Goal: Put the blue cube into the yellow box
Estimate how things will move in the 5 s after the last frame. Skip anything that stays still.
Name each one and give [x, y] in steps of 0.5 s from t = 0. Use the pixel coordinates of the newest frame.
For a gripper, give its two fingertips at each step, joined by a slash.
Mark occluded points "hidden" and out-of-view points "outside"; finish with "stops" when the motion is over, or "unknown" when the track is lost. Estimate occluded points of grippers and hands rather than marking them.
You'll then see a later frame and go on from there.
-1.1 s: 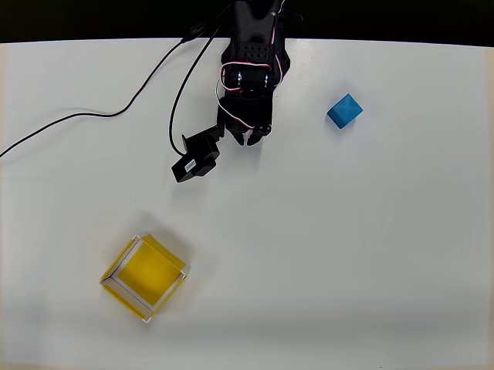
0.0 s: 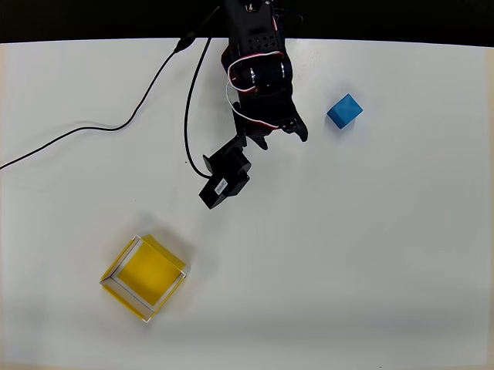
blue cube: [344, 111] [344, 111] hidden [344, 111] hidden hidden hidden hidden hidden hidden [188, 267]
gripper: [268, 149]/[300, 144] [311, 135]/[351, 115] [326, 128]/[361, 106] [342, 119]/[375, 97] [335, 120]/[367, 100] [331, 122]/[363, 103] [327, 119]/[350, 106] [325, 122]/[342, 113] [315, 165]/[334, 158] [257, 232]/[279, 231] [168, 266]/[190, 272]

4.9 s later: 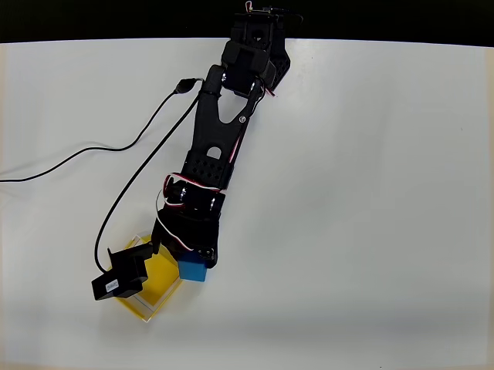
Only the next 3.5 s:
blue cube: [193, 266] [167, 274] [141, 281] [143, 266] [144, 261] stops
gripper: [183, 261]/[205, 266] [130, 275]/[151, 284] [126, 277]/[145, 286] [123, 275]/[148, 287] [167, 273]/[181, 278] [242, 209]/[257, 210] [241, 179]/[255, 179] [243, 150]/[246, 150]

